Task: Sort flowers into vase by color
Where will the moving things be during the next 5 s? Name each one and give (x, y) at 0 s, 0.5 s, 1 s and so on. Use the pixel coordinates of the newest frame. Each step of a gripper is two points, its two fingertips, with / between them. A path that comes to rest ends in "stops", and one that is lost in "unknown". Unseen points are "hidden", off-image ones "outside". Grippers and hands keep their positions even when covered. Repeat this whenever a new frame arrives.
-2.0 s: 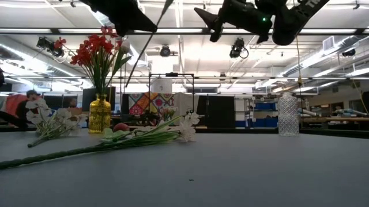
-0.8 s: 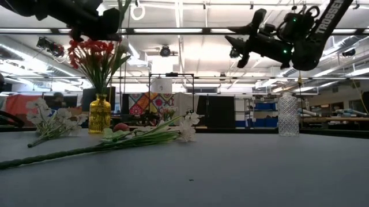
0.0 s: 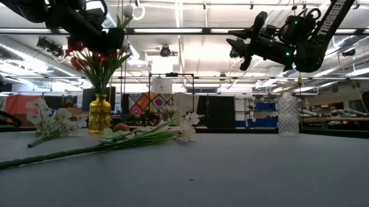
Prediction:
white tulip stem: (116, 53) (112, 66) (107, 75) (107, 75) (106, 74) (105, 73) (103, 72) (104, 71) (108, 72) stops
red flower bunch: (91, 72) (89, 72) (85, 74) (85, 73) (85, 72) (84, 70) (79, 67) (77, 64) (76, 57) (63, 43) (55, 51)
red flower bunch: (102, 70) (101, 71) (102, 72) (104, 71) (105, 71) (104, 70) (100, 69) (99, 68) (100, 68) (93, 66) (93, 68)
robot's left gripper: (114, 52)/(114, 52) (109, 61)/(109, 61) (104, 74)/(105, 74) (107, 77)/(108, 77) (109, 73)/(115, 71) (89, 69)/(96, 66) (89, 60)/(96, 53) (72, 56)/(78, 49) (87, 42)/(93, 34) (85, 27)/(91, 20) (94, 39)/(98, 33)
robot's right gripper: (228, 33)/(226, 40) (227, 31)/(225, 38) (226, 30)/(224, 37) (224, 27)/(221, 35) (215, 34)/(212, 45) (211, 80)/(213, 90) stops

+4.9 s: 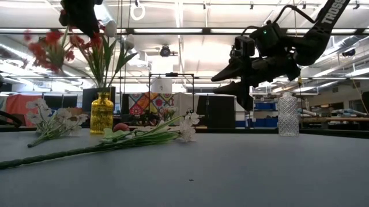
red flower bunch: (56, 49) (51, 52) (47, 34) (53, 12) (61, 3) (86, 1) (121, 1) (133, 2) (139, 5) (141, 4) hidden
red flower bunch: (93, 68) (93, 68) (94, 66) (94, 65) (95, 65) (96, 64) (104, 62) stops
robot's left gripper: (94, 39)/(98, 33) (95, 24)/(100, 16) outside outside outside outside outside outside outside outside outside
robot's right gripper: (211, 80)/(212, 92) (210, 80)/(212, 92) (210, 82)/(212, 93) (210, 79)/(212, 91) (205, 58)/(205, 70) (201, 37)/(200, 51) (197, 3)/(192, 17) outside outside outside outside

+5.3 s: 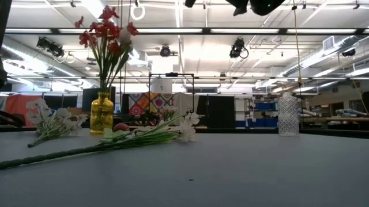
robot's left gripper: outside outside outside outside outside outside outside outside outside (174, 1)/(174, 1) (182, 9)/(182, 9)
robot's right gripper: outside outside outside outside outside outside outside outside (205, 15)/(208, 24) outside/(194, 10) outside/(191, 2)

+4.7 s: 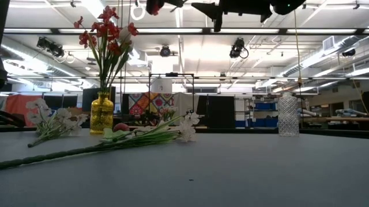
red flower bunch: (164, 2) (171, 2) (178, 2) (184, 3) (185, 5) (152, 2) (129, 10) (115, 27) (104, 40) stops
robot's left gripper: (181, 5)/(181, 5) (182, 10)/(182, 9) (186, 1)/outside outside outside outside (139, 9)/(139, 9) (127, 40)/(127, 40) (118, 53)/(119, 53) (117, 56)/(118, 55) (114, 52)/(115, 52)
robot's right gripper: outside/(192, 6) outside/(192, 0) (191, 1)/(191, 3) outside/(190, 1) (190, 6)/(190, 11) (194, 30)/(195, 35) (193, 50)/(195, 55) (190, 60)/(192, 65) (191, 63)/(194, 68) stops

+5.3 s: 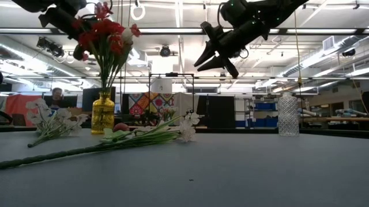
red flower bunch: (104, 41) (105, 43) (101, 43) (98, 43) (94, 44) (90, 46) (88, 50) (85, 51) (88, 53) (90, 54) (91, 55)
red flower bunch: (107, 62) (107, 62) (107, 62) (107, 61) (107, 61) (108, 62) (111, 63) (116, 64) (123, 66) (127, 67) (127, 67)
robot's left gripper: (114, 56)/(115, 55) (117, 61)/(118, 60) (119, 64)/(120, 64) (117, 58)/(118, 58) (118, 39)/(119, 39) (118, 53)/(118, 53) (119, 59)/(120, 57) (118, 61)/(120, 57) (117, 54)/(120, 48) (113, 39)/(119, 36) (117, 34)/(123, 29)
robot's right gripper: (194, 66)/(197, 70) (194, 65)/(197, 70) (193, 63)/(195, 68) (193, 64)/(196, 68) (193, 64)/(196, 68) (195, 66)/(198, 70) (197, 65)/(200, 69) (197, 65)/(199, 69) (194, 62)/(198, 68) (194, 62)/(197, 68) (176, 62)/(180, 67)

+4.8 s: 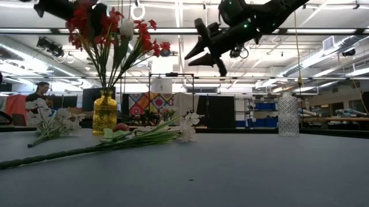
robot's left gripper: (115, 36)/(121, 32) (121, 21)/(127, 16) (125, 24)/(131, 18) (129, 26)/(135, 18) (120, 6)/outside (99, 1)/outside outside outside outside (41, 69)/(50, 56) (13, 119)/(36, 113)
robot's right gripper: (185, 58)/(188, 64) (160, 71)/(164, 76) (138, 61)/(142, 66) (137, 44)/(139, 48) (146, 48)/(148, 54) (161, 31)/(165, 37) (198, 31)/(201, 37) (218, 40)/(220, 45) (222, 43)/(225, 49) (215, 39)/(220, 45) (218, 37)/(223, 43)

